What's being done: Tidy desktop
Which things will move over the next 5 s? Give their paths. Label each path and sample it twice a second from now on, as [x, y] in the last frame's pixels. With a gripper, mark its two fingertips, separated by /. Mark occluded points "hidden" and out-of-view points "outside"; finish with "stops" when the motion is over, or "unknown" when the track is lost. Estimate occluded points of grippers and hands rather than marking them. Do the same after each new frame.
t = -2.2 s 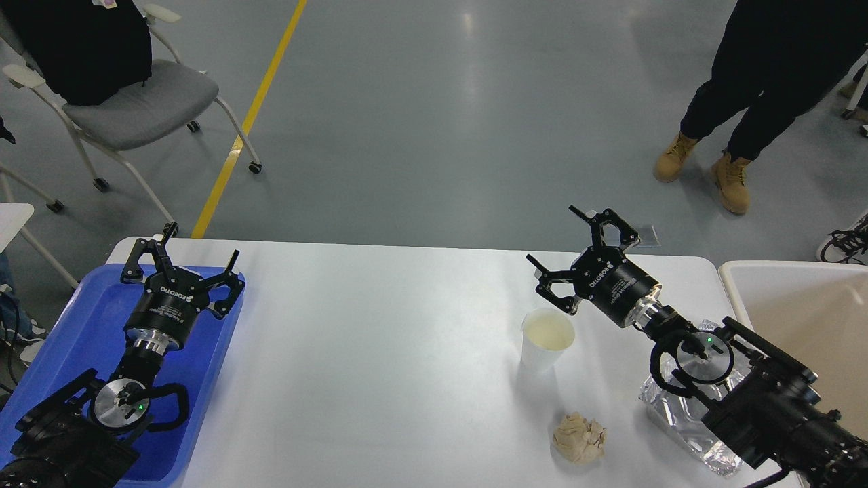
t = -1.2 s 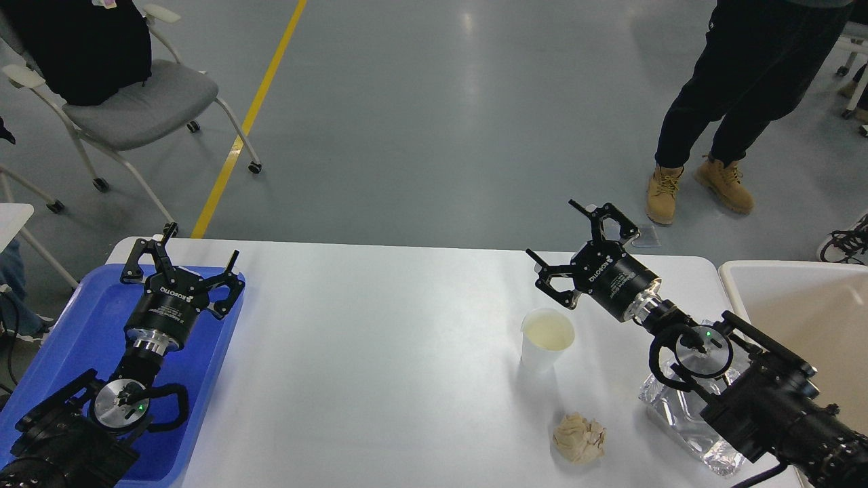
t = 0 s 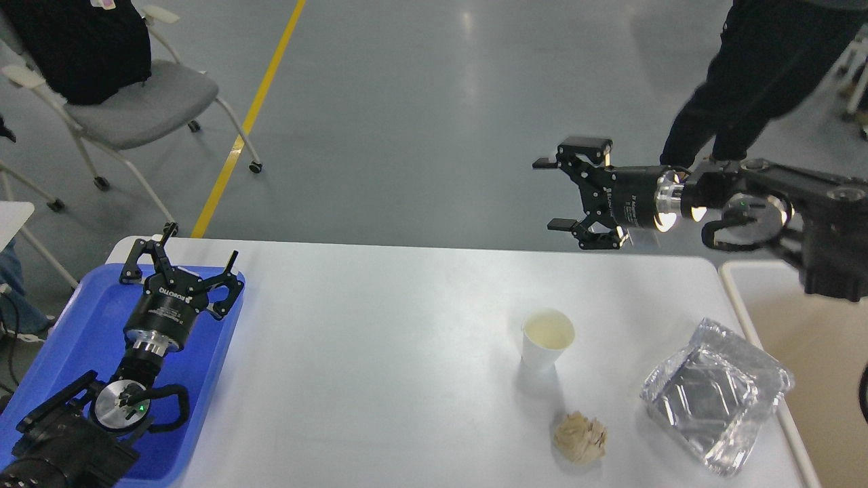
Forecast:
robot's right gripper: [538, 154]/[551, 209] [573, 190]/[621, 218] [593, 236]/[656, 242] [592, 258]/[662, 250] [594, 250]/[665, 239] [607, 251]/[675, 237] [589, 252]/[650, 242] [553, 296]/[607, 288] [542, 314]/[594, 309] [534, 319]/[584, 316] [544, 327]/[564, 325]

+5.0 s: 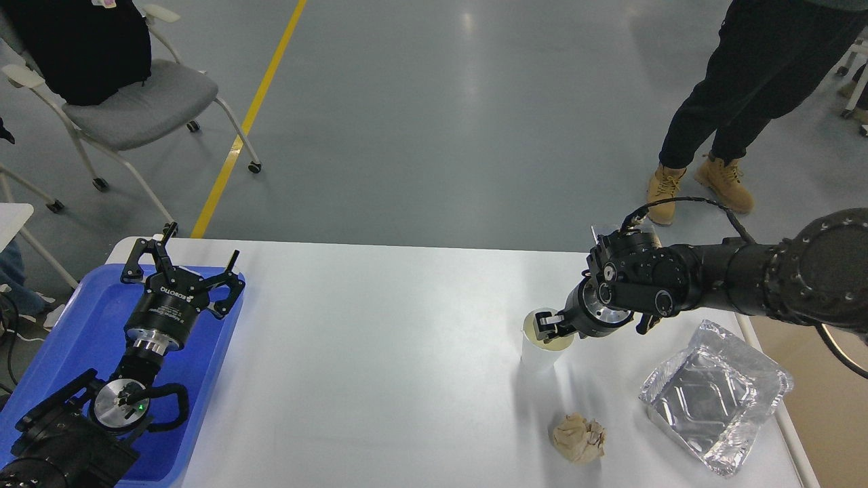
white paper cup: [547, 339] [545, 339] [544, 330] [567, 300] [634, 239] [721, 149] [816, 67] [859, 81] hidden [864, 358] hidden
robot's right gripper: [544, 327]/[563, 325] [553, 330]/[553, 330] [547, 323]/[547, 323] [576, 287]/[576, 287] [644, 226]/[644, 226] [721, 138]/[721, 138] [863, 48]/[863, 48] outside outside outside outside

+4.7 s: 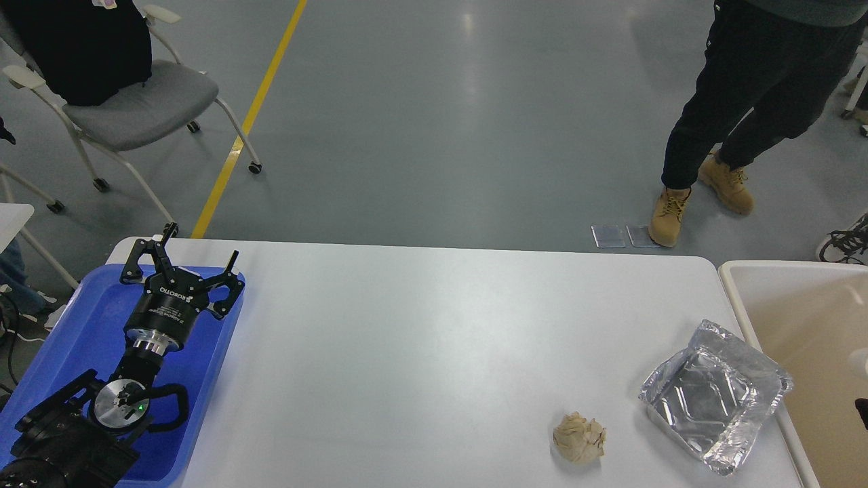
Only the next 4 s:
robot's right gripper: outside outside [854, 269]/[855, 323] [766, 167]/[767, 222] [683, 125]/[701, 176] [607, 152]/[658, 179] [563, 243]/[627, 240] [570, 290]/[638, 277] [630, 283]/[705, 279]

